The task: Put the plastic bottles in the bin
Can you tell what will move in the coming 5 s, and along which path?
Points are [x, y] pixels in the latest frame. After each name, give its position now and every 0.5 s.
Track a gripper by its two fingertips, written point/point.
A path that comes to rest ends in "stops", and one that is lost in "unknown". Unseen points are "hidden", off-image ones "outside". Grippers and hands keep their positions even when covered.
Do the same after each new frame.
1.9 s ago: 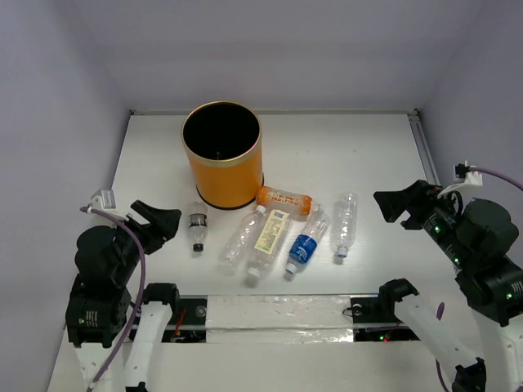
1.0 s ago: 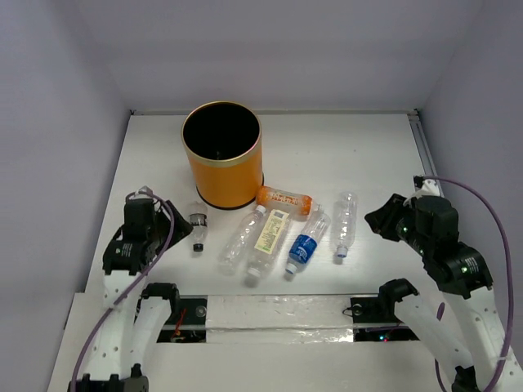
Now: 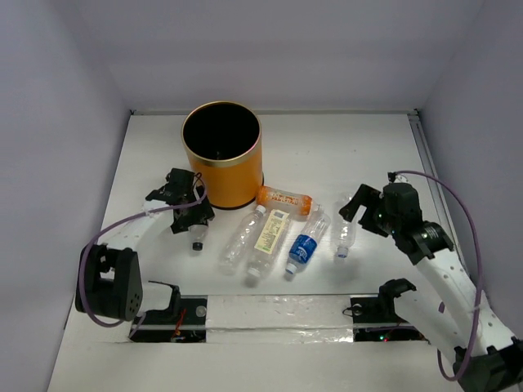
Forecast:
small bottle with black label: [198, 224] [201, 217] [198, 169] [203, 107] [217, 119] [230, 141] [225, 144] [209, 151] [207, 150] [208, 149] hidden
clear ribbed bottle: [345, 224] [344, 224] [347, 222] [355, 204] [347, 161] [282, 113] [242, 125] hidden hidden hidden hidden
clear bottle with white cap: [242, 238] [242, 238] [242, 238] [242, 238] [242, 238] [242, 238] [242, 238] [242, 238] [239, 237] [237, 234] [235, 183]
left gripper: [212, 216]/[189, 225] [211, 214]/[192, 220] [208, 165]/[190, 176] [214, 102]/[196, 115] [225, 98]/[202, 110] [220, 146]/[206, 160] [237, 206]/[221, 216] [252, 226]/[233, 230] [254, 231]/[233, 230] [252, 232]/[230, 231] [251, 178]/[228, 184]
right gripper: [340, 212]/[361, 224] [336, 212]/[360, 223] [338, 208]/[360, 217] [348, 187]/[367, 198] [340, 140]/[361, 157] [272, 89]/[295, 107] [232, 86]/[257, 100] [268, 110]/[276, 117] [298, 186]/[315, 195] [305, 226]/[326, 234] [307, 234]/[326, 240]

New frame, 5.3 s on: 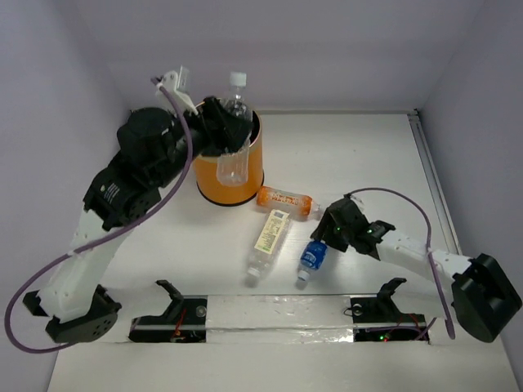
clear bottle with white cap: [235, 134] [218, 109] [225, 127] [228, 136] stops
bottle with blue label: [317, 247] [328, 225] [297, 150] [250, 102] [222, 119] [212, 137] stops
large bottle with yellow label: [269, 241] [269, 241] [269, 241] [269, 241] [269, 241] [269, 241] [270, 239] [268, 237] [246, 206] [213, 141] [208, 98]
left gripper: [252, 125]/[227, 137] [233, 101]/[208, 110] [228, 140]/[207, 154] [230, 200]/[212, 215] [259, 230]/[237, 237] [287, 240]/[260, 238] [290, 237]/[261, 231] [285, 231]/[258, 228] [258, 191]/[234, 198] [221, 125]/[199, 141] [215, 81]/[194, 99]
right gripper: [311, 237]/[330, 244] [321, 213]/[340, 225] [289, 136]/[310, 151] [241, 88]/[261, 103] [243, 98]/[259, 114] [280, 123]/[289, 143] [298, 171]/[311, 186] [300, 187]/[322, 199] [286, 185]/[306, 183] [278, 198]/[295, 190] [279, 204]/[296, 196]

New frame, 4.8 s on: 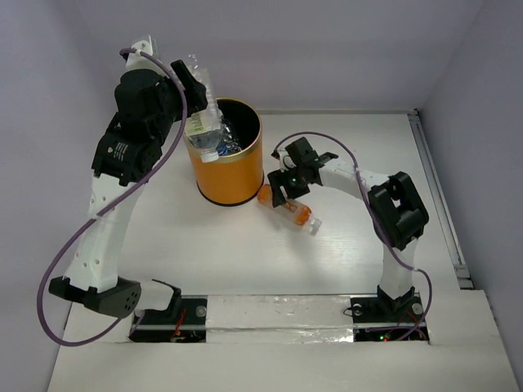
bottle with blue label: [212, 137] [212, 137] [212, 138] [211, 140] [210, 141] [210, 142] [208, 145] [207, 145] [207, 145] hidden [205, 146]
large bottle with yellow label: [198, 108] [219, 85] [224, 80] [226, 116] [230, 129] [230, 132] [230, 135] [232, 136] [233, 136] [234, 134] [236, 131]
bottle with orange label: [288, 208] [292, 204] [297, 188] [287, 140] [255, 96] [203, 100] [196, 108] [209, 98] [200, 100] [204, 113] [210, 118]
left gripper: [206, 91]/[185, 109] [226, 70]/[204, 87] [235, 72]/[211, 85] [231, 102]/[208, 114] [221, 111]/[198, 128] [205, 124]/[197, 148] [190, 146]/[184, 173] [189, 152]/[183, 180] [196, 150]/[189, 177] [198, 146]/[192, 172] [194, 145]/[189, 171]
right gripper: [276, 205]/[294, 196] [282, 200]/[300, 196] [287, 182]/[307, 183] [278, 132]/[298, 140] [247, 86]/[266, 95] [194, 90]/[214, 99] [186, 97]/[206, 108] [199, 88]/[218, 98] [190, 91]/[209, 101] [192, 107]/[213, 114] [206, 102]/[228, 125]

